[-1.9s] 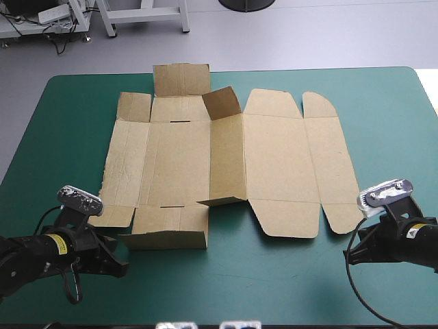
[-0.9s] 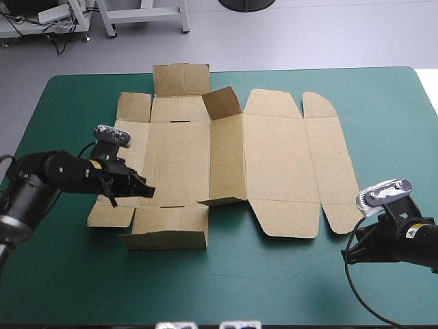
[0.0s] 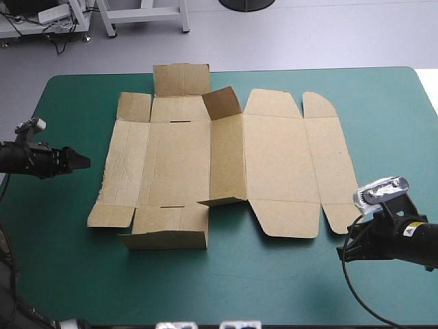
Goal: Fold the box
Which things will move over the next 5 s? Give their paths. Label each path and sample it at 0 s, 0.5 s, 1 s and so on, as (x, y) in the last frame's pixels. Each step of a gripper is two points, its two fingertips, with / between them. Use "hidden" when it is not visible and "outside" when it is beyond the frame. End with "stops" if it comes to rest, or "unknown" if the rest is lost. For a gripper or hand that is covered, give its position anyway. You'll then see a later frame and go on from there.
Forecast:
brown cardboard box: (223, 161) (223, 161) (224, 160) (226, 159) (229, 158) (249, 150) (253, 153) (247, 166) (240, 178) (233, 186) (225, 195)
left gripper: (90, 162)/(77, 168) (100, 175)/(84, 185) (130, 178)/(121, 183) (136, 179)/(134, 181) (134, 176)/(133, 178) (146, 133)/(144, 135) (163, 110)/(160, 112) (183, 103)/(180, 106) (199, 98)/(196, 101) (193, 105)/(190, 109) (186, 112)/(184, 116)
right gripper: (349, 229)/(341, 254) (349, 229)/(341, 254) (349, 229)/(341, 254) (349, 229)/(341, 255) (348, 232)/(341, 258) (346, 223)/(339, 250) (346, 193)/(339, 222) (347, 148)/(341, 180) (346, 108)/(340, 140) (332, 94)/(329, 115) (319, 81)/(318, 90)

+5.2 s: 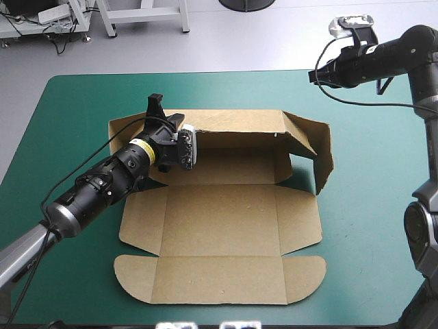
brown cardboard box: (222, 199) (222, 197) (213, 197) (212, 198) (211, 202) (210, 205) (210, 206) (211, 206) (214, 205) (219, 205) (221, 205)
left gripper: (183, 116)/(181, 120) (186, 113)/(184, 117) (181, 114)/(179, 119) (182, 115)/(180, 119) (183, 119)/(181, 124) (185, 122)/(183, 126) (186, 122)/(184, 127) (188, 122)/(185, 127) (189, 121)/(187, 125) (193, 118)/(191, 122) (194, 118)/(192, 123)
right gripper: (312, 74)/(312, 78) (298, 100)/(300, 105) (291, 123)/(292, 127) (288, 151)/(289, 155) (285, 150)/(286, 154) (283, 154)/(284, 158) (279, 168)/(280, 172) (275, 177)/(276, 181) (266, 165)/(267, 169) (264, 160)/(265, 164) (276, 150)/(282, 147)

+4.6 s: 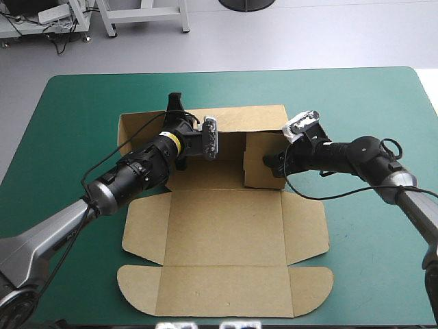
brown cardboard box: (220, 205) (222, 207) (233, 221) (236, 226) (237, 226) (244, 228) (253, 229) (259, 227) (259, 223) (260, 218) (261, 214)
left gripper: (194, 118)/(192, 122) (196, 122)/(194, 126) (209, 141)/(207, 146) (190, 150)/(198, 172) (140, 137)/(158, 177) (103, 121)/(113, 161) (99, 121)/(107, 139) (88, 125)/(88, 128) stops
right gripper: (264, 159)/(265, 163) (276, 150)/(281, 148) (271, 153)/(276, 150) (269, 154)/(275, 151) (272, 155)/(277, 151) (279, 157)/(285, 154) (295, 157)/(301, 155) (301, 157)/(307, 155) (299, 155)/(304, 153) (296, 153)/(302, 151) (293, 153)/(299, 151)

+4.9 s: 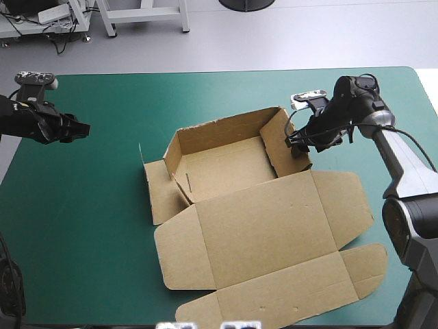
brown cardboard box: (261, 215) (260, 214) (271, 179) (274, 142) (267, 136) (273, 135) (271, 137) (266, 139) (259, 139) (253, 139) (247, 143)
left gripper: (90, 127)/(89, 131) (92, 126)/(91, 130) (91, 126)/(91, 130) (98, 113)/(98, 117) (124, 96)/(124, 99) (159, 98)/(159, 102) (179, 103)/(179, 106) (188, 104)/(188, 108) (188, 101)/(188, 105) (187, 98)/(187, 102) (183, 102)/(183, 105)
right gripper: (294, 151)/(300, 149) (289, 159)/(295, 157) (316, 127)/(323, 125) (342, 88)/(348, 86) (339, 81)/(346, 79) (339, 84)/(346, 82) (327, 85)/(333, 83) (314, 86)/(321, 84) (307, 87)/(313, 85) (299, 89)/(305, 87) (292, 93)/(299, 91)

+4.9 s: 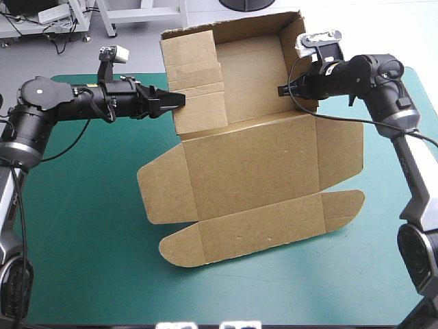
brown cardboard box: (248, 138) (242, 155) (235, 172) (225, 192) (224, 196) stops
left gripper: (185, 98)/(185, 102) (176, 113)/(179, 115) (168, 128)/(174, 129) (164, 142)/(171, 142) (163, 147)/(170, 147) (162, 154)/(172, 156) (154, 143)/(179, 155) (152, 113)/(177, 122) (137, 79)/(156, 101) (81, 141)/(91, 185) (62, 188)/(73, 238)
right gripper: (295, 89)/(301, 87) (285, 104)/(291, 103) (274, 120)/(281, 118) (270, 143)/(276, 142) (267, 148)/(274, 147) (264, 151)/(274, 149) (251, 150)/(283, 142) (260, 132)/(289, 123) (261, 128)/(291, 119) (258, 134)/(287, 125) (260, 138)/(278, 132)

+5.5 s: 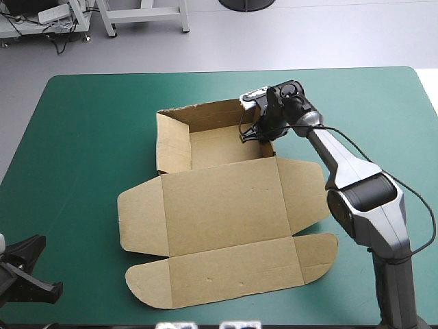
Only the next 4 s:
brown cardboard box: (224, 197) (270, 159) (357, 150) (372, 155) stops
left gripper: (45, 237)/(59, 289) (45, 237)/(59, 289) (45, 237)/(59, 289) (46, 238)/(61, 291) (45, 237)/(60, 290) (44, 237)/(59, 289) (54, 239)/(69, 287) (65, 241)/(79, 285) (73, 242)/(86, 284)
right gripper: (262, 141)/(268, 139) (323, 124)/(330, 123) (422, 128)/(432, 130) (433, 134)/(437, 136) outside outside outside outside (363, 229)/(352, 263)

